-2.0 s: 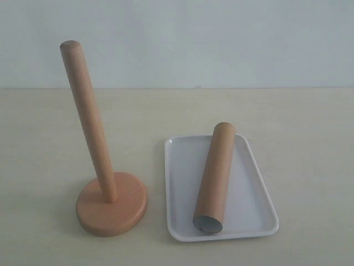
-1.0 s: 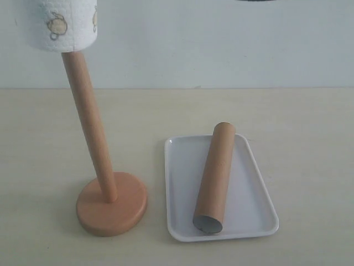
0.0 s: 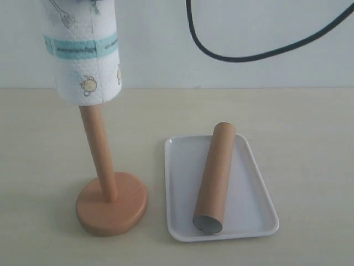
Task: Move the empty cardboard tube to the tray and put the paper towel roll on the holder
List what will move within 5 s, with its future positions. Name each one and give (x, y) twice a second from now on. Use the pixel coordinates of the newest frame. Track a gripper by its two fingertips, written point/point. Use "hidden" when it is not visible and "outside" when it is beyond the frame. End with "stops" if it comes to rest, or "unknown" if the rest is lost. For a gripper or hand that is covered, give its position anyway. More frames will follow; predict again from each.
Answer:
printed white paper towel roll: (81, 49) (86, 61) (90, 75) (87, 121) (86, 132) (84, 143) (82, 154) (80, 152) stops
wooden paper towel holder: (103, 157) (103, 157) (103, 156) (97, 149) (95, 156) (92, 163) (89, 170) stops
robot's right gripper: outside (55, 24)/(98, 4) (66, 67)/(103, 45) (73, 131)/(102, 107) (74, 154)/(100, 127) (72, 158)/(100, 132) (77, 174)/(107, 146) (80, 182)/(115, 149) (80, 181)/(116, 149) (82, 166)/(121, 136) (84, 154)/(126, 125)

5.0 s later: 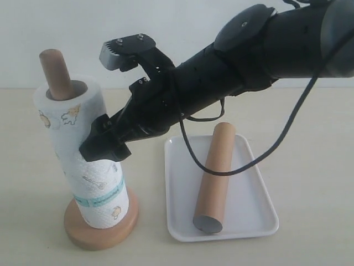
robot's right gripper: (84, 154)/(126, 125) (81, 129)/(129, 97) (80, 52)/(146, 16) outside (180, 50)/(182, 48) (180, 50)/(182, 48) (210, 93)/(212, 91) outside outside outside outside

